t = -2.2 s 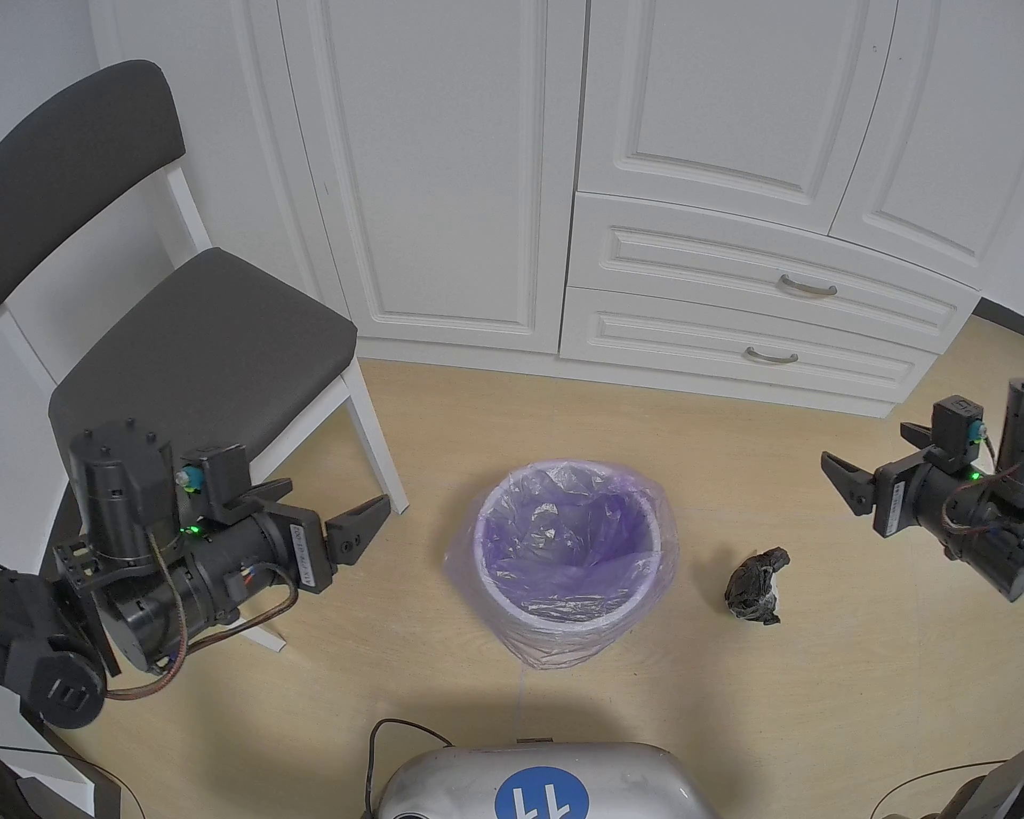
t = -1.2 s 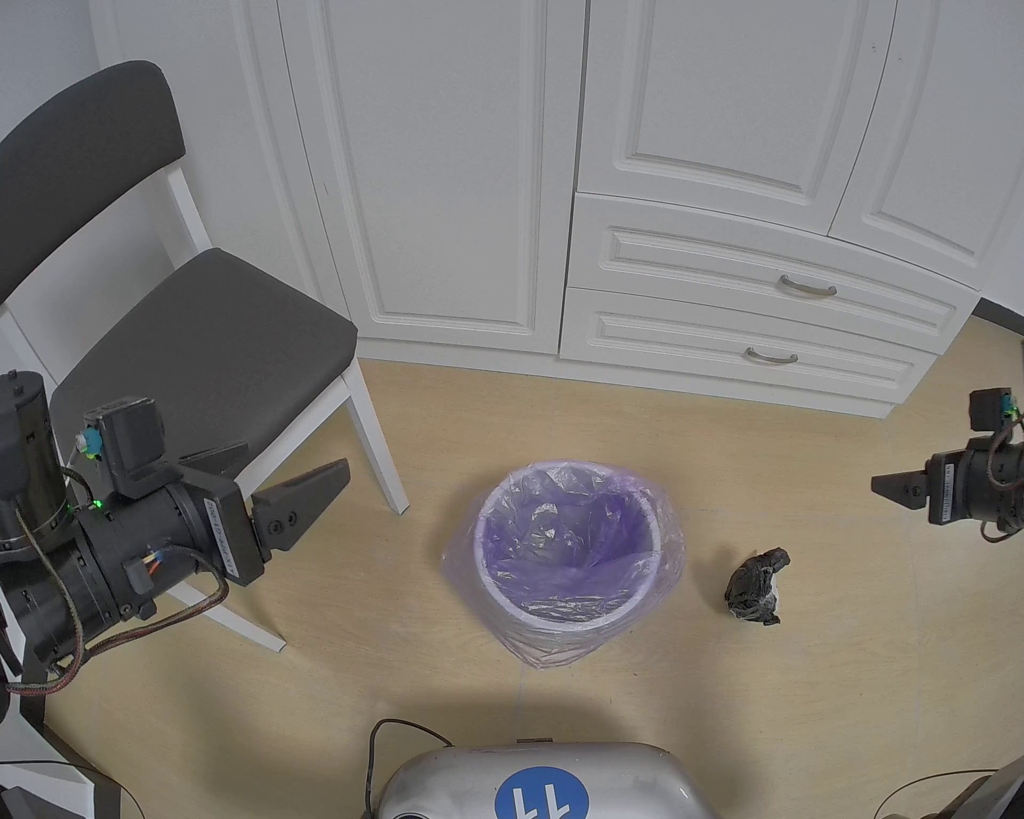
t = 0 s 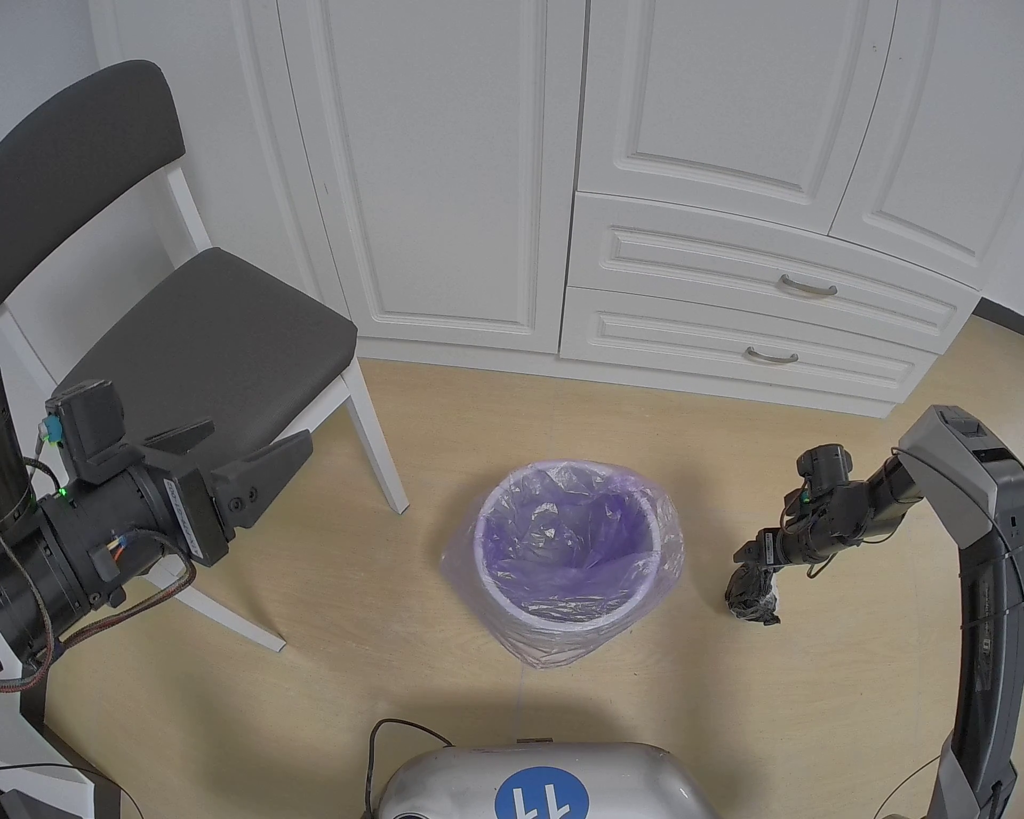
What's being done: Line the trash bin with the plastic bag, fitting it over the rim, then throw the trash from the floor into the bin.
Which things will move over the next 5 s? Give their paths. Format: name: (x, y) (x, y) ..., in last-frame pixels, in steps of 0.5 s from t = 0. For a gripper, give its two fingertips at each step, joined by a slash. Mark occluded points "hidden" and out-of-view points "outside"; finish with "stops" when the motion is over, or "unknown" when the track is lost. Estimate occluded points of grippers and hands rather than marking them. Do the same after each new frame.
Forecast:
crumpled black and white plastic trash: (755, 587) (755, 587) (755, 587) (755, 587) (754, 585) (779, 531) (767, 505) (747, 531) (731, 543) (706, 472) (638, 428)
robot's left gripper: (210, 424)/(304, 436) (210, 430)/(305, 445) (210, 434)/(305, 449) (208, 433)/(302, 448) (198, 425)/(293, 441) (177, 411)/(270, 428) (160, 397)/(250, 412) (148, 387)/(236, 404) (142, 385)/(231, 405) (137, 381)/(225, 400) (135, 378)/(222, 397)
robot's right gripper: (740, 560)/(792, 556) (736, 572)/(787, 572) (739, 588)/(790, 588) (757, 587)/(771, 588) (780, 572)/(783, 572) (820, 502)/(823, 502) (799, 489)/(803, 487) (769, 542)/(774, 539) (777, 532)/(782, 529) (754, 447)/(760, 445) (665, 397)/(671, 396)

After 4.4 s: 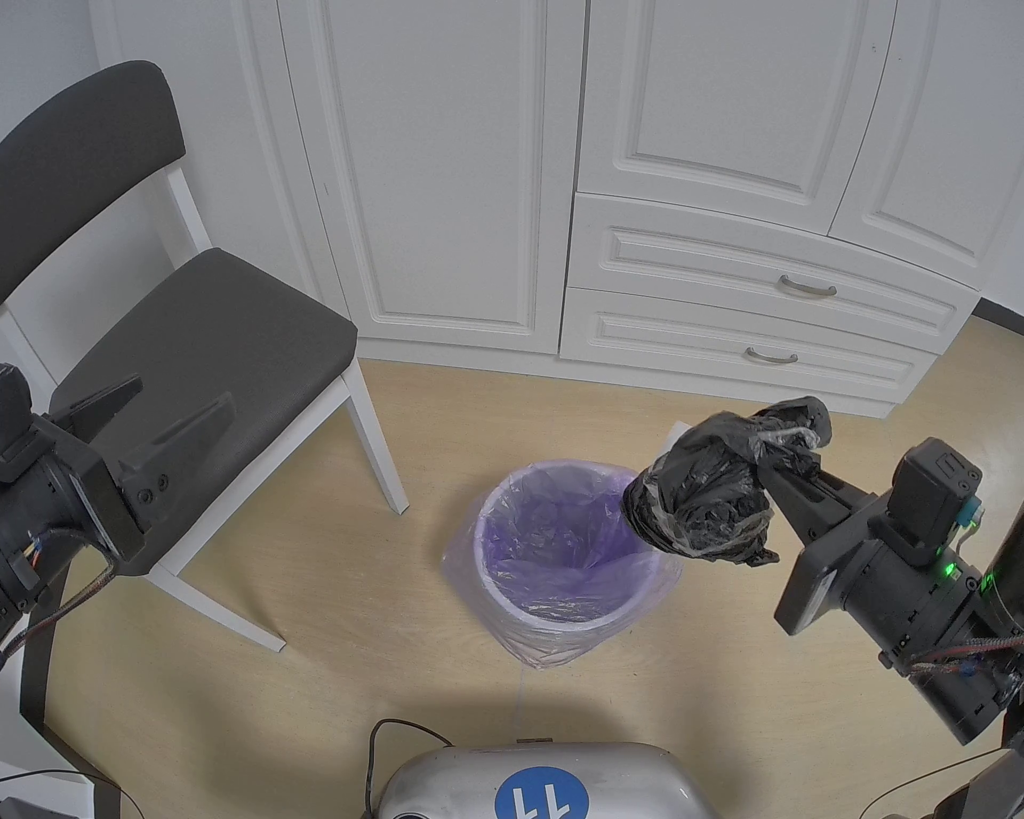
crumpled black and white plastic trash: (718, 483) (654, 427) (603, 452) (588, 485) (584, 506) (569, 524) (567, 540) (578, 553) (581, 541) (570, 517) (581, 549)
robot's left gripper: (138, 381)/(225, 400) (136, 379)/(223, 398) (132, 376)/(219, 393) (129, 373)/(215, 389) (117, 362)/(199, 374) (104, 357)/(181, 368) (88, 350)/(157, 361) (83, 347)/(150, 358) stops
robot's right gripper: (766, 462)/(772, 459) (690, 393)/(696, 393) (614, 419)/(619, 419) (599, 478)/(604, 478) (597, 495)/(601, 495) (581, 494)/(586, 494) (584, 525)/(588, 525) (586, 540)/(590, 540) (593, 520)/(597, 521) (587, 489)/(590, 490) (593, 529)/(596, 529)

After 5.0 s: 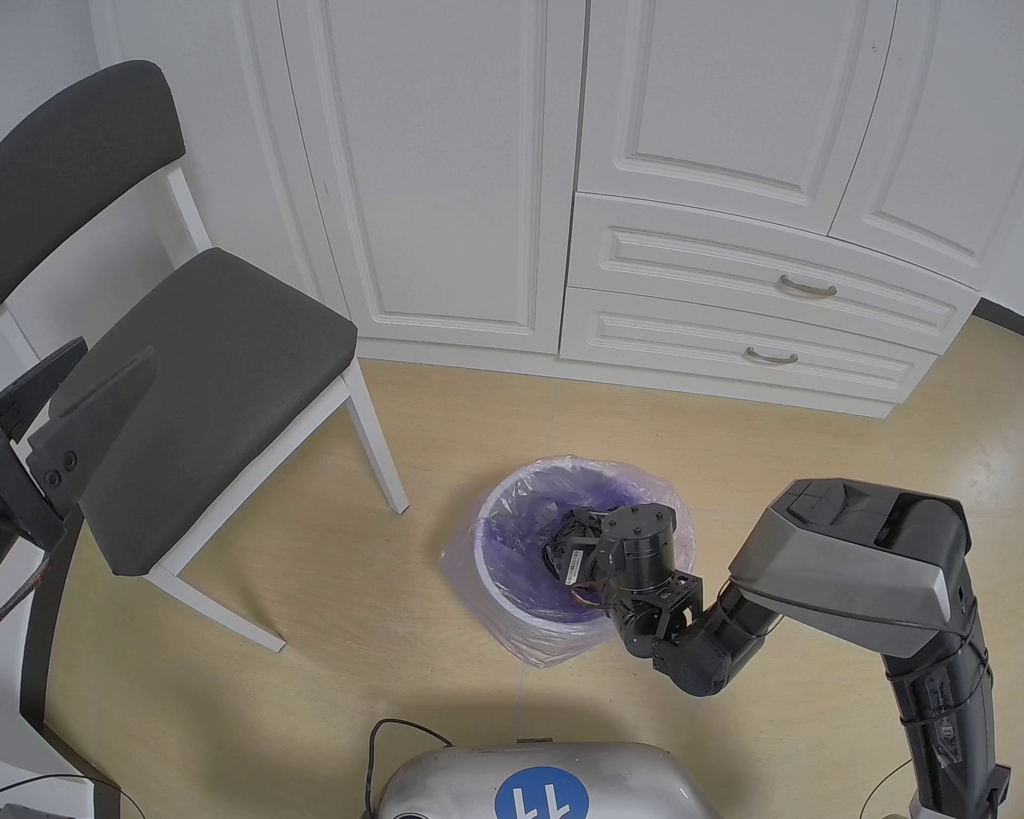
crumpled black and white plastic trash: (581, 549) (566, 553) (550, 557) stops
robot's left gripper: (81, 345)/(148, 355) (82, 345)/(148, 355) (81, 345)/(148, 355) (82, 346)/(149, 357) (140, 399)/(225, 439) (312, 523)/(406, 568) (364, 538)/(437, 566) (391, 512)/(454, 534) (410, 523)/(468, 542) (375, 543)/(434, 564) (348, 535)/(418, 567)
robot's right gripper: (593, 529)/(596, 529) (585, 532)/(589, 532) (560, 514)/(617, 523) (554, 488)/(629, 501) (600, 474)/(682, 471) (670, 453)/(750, 448) (711, 440)/(787, 436) (726, 439)/(800, 435) (724, 451)/(796, 446) (731, 451)/(802, 446) (753, 434)/(825, 429)

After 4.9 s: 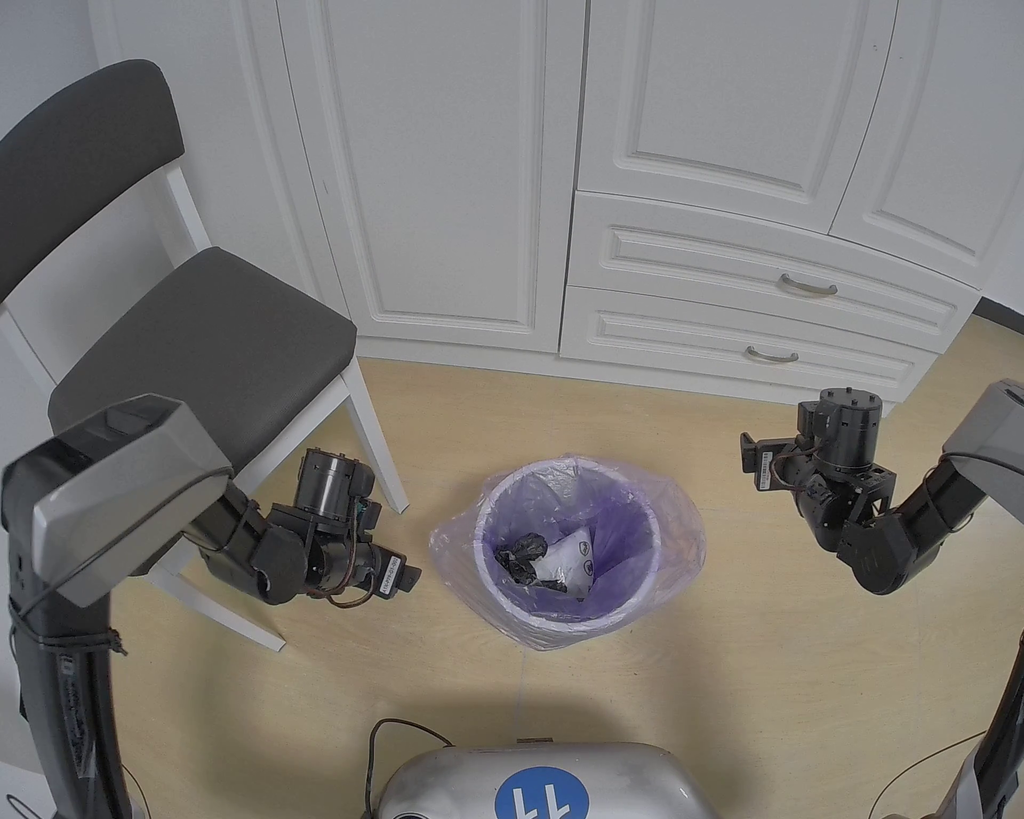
robot's left gripper: (348, 541)/(416, 570) (367, 526)/(437, 556) (411, 498)/(474, 523) (414, 524)/(472, 546) (387, 536)/(446, 560) (368, 502)/(439, 538) (303, 376)/(402, 418) (117, 315)/(203, 317) outside outside outside
robot's right gripper: (749, 437)/(821, 432) (761, 428)/(834, 424) (762, 426)/(833, 421) (755, 440)/(825, 434) (751, 448)/(820, 441) (765, 436)/(838, 429) (842, 399)/(917, 392) (968, 376)/outside outside outside outside

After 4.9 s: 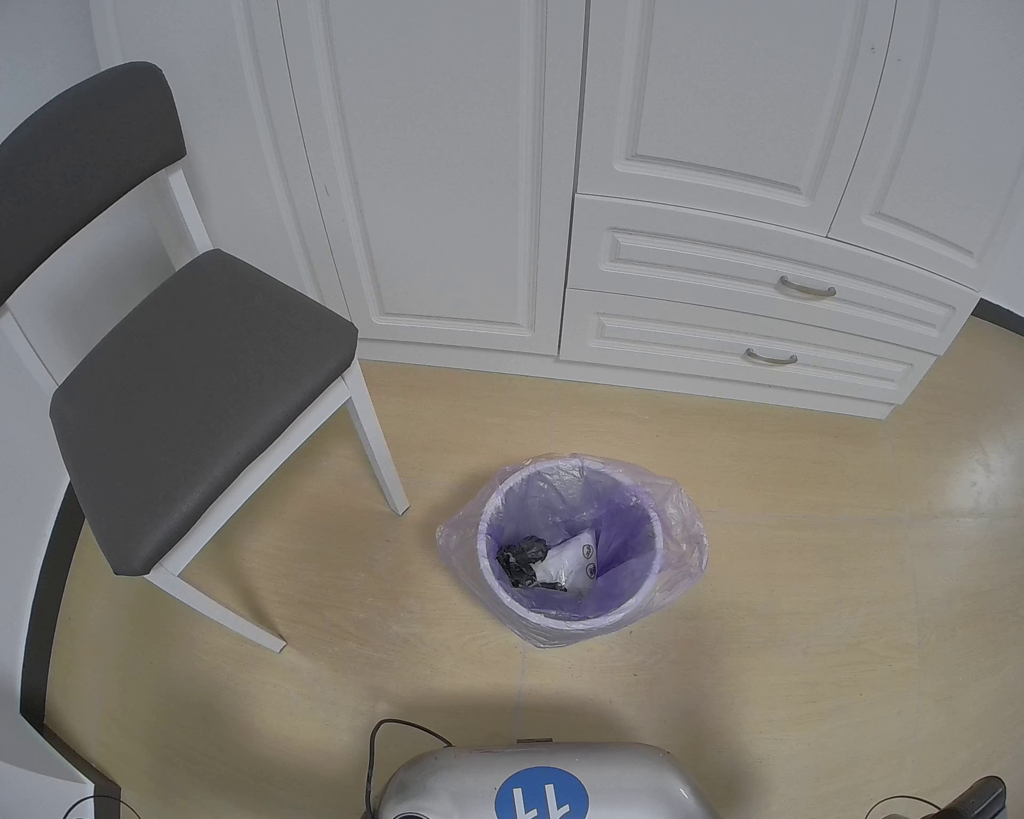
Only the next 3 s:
robot's left gripper: outside outside outside outside/(55, 675) (31, 679)/(95, 704) (43, 686)/(114, 720) (42, 686)/(115, 721)
robot's right gripper: outside outside outside outside (974, 675)/outside (951, 700)/(1007, 660) (952, 698)/(1007, 661)

